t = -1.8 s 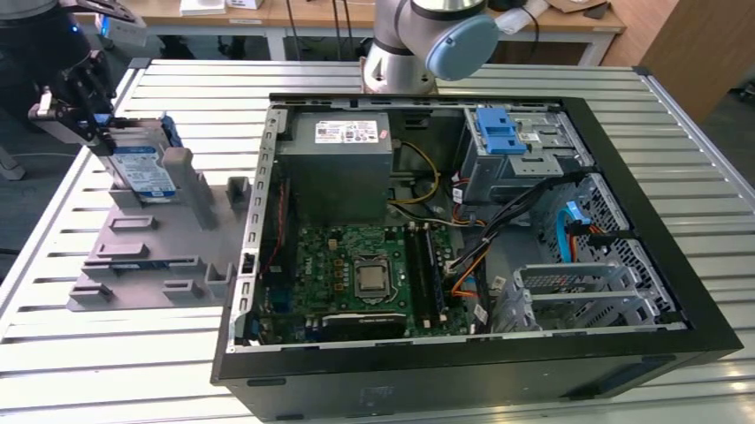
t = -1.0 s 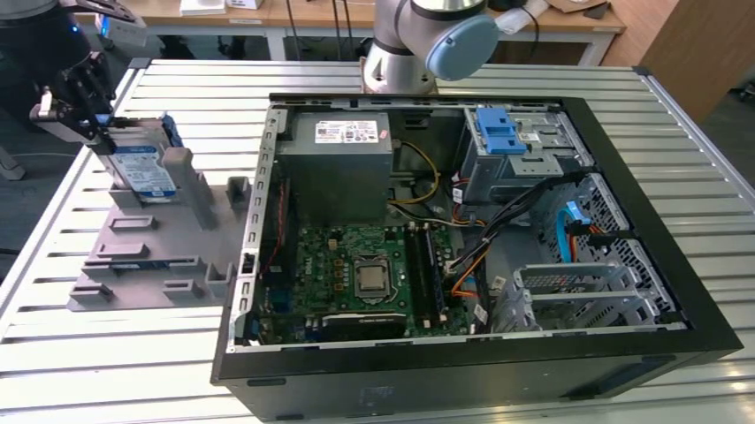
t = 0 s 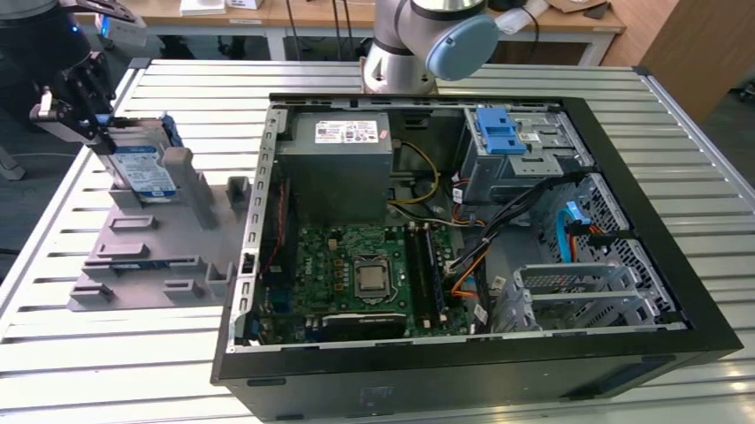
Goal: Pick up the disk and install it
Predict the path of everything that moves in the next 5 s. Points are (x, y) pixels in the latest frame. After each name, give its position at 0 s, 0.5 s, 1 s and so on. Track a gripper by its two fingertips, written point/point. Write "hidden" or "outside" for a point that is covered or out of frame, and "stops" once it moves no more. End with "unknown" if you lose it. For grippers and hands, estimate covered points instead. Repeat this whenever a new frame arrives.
hard drive in blue caddy: (147, 160) (147, 159) (146, 158) (145, 156) (143, 153) (141, 151) (138, 148) (136, 145) (135, 141) (133, 137) (132, 133)
gripper: (116, 143)/(109, 157) (115, 142)/(108, 156) (114, 140)/(107, 154) (113, 138)/(106, 152) (111, 136)/(104, 150) (109, 133)/(102, 147) (107, 129)/(99, 143) (104, 125)/(96, 139) (101, 120)/(93, 134) (99, 116)/(90, 130) (96, 112)/(87, 126)

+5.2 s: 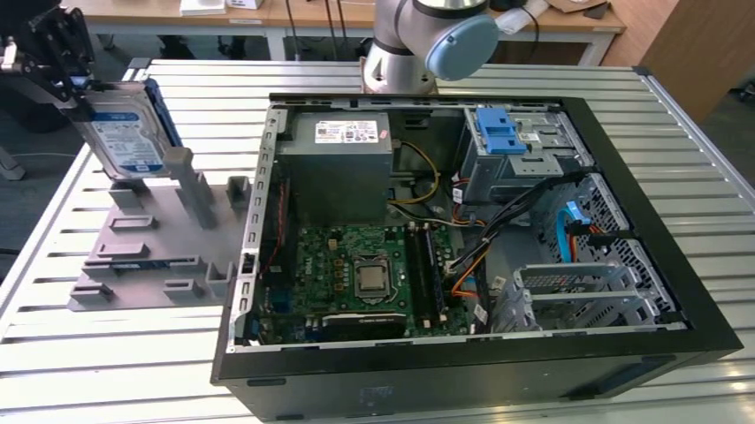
hard drive in blue caddy: (131, 132) (129, 129) (127, 125) (125, 122) (124, 119) (123, 118) (123, 117) (122, 115) (120, 111) (119, 107) (118, 104)
gripper: (95, 110)/(86, 124) (92, 105)/(83, 119) (88, 100)/(79, 114) (87, 98)/(78, 112) (87, 97)/(79, 111) (88, 96)/(79, 110) (89, 95)/(80, 109) (87, 93)/(78, 107) (84, 88)/(75, 102) (81, 84)/(72, 98) (80, 82)/(71, 96)

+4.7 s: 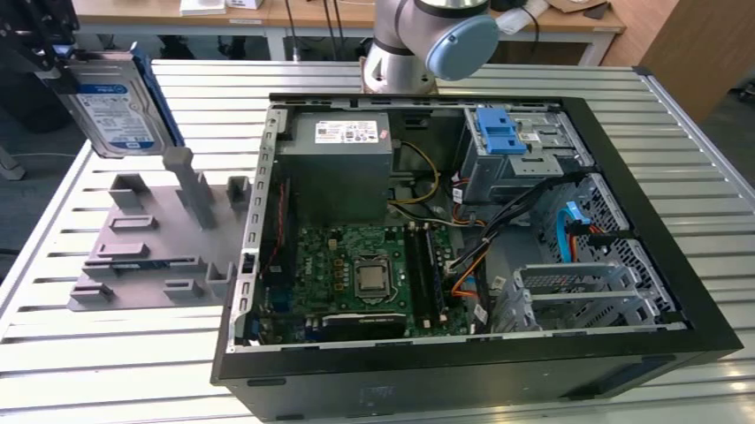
hard drive in blue caddy: (118, 105) (118, 104) (118, 104) (117, 102) (116, 100) (116, 99) (115, 96) (114, 95) (113, 93) stops
gripper: (81, 82)/(72, 97) (80, 82)/(71, 96) (80, 82)/(71, 96) (80, 81)/(71, 96) (79, 79)/(70, 94) (77, 76)/(67, 90) (75, 73)/(65, 87) (74, 72)/(64, 86) (73, 70)/(63, 84) stops

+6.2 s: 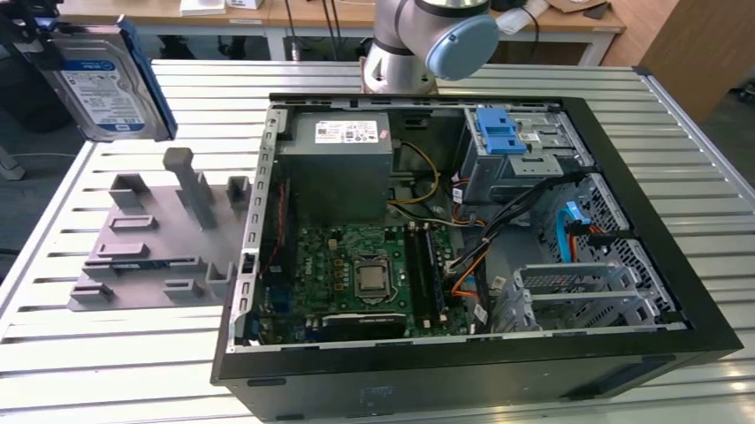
hard drive in blue caddy: (108, 84) (107, 81) (105, 77) (103, 74) (102, 71) (100, 67) (98, 63) (96, 59) (94, 55) (92, 51) (91, 48)
gripper: (66, 59)/(56, 73) (64, 56)/(54, 70) (62, 52)/(51, 67) (60, 49)/(49, 63) (57, 45)/(47, 59) (55, 41)/(44, 55) (52, 37)/(41, 51) (49, 32)/(38, 46) (47, 28)/(35, 42) (44, 25)/(32, 39) (42, 22)/(30, 35)

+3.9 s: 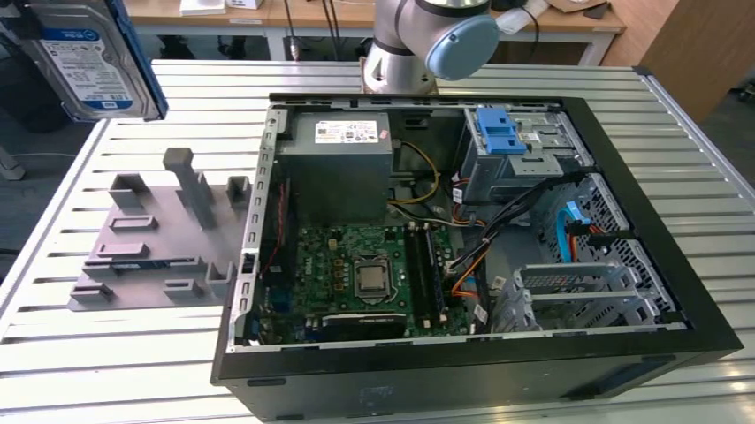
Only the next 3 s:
hard drive in blue caddy: (94, 55) (93, 52) (91, 49) (90, 46) (88, 42) (87, 39) (85, 35)
gripper: (47, 29)/(35, 43) (45, 25)/(33, 39) (43, 22)/(31, 36) (41, 19)/(28, 33) (38, 16)/(26, 29) (36, 11)/(23, 25) (32, 6)/(20, 20)

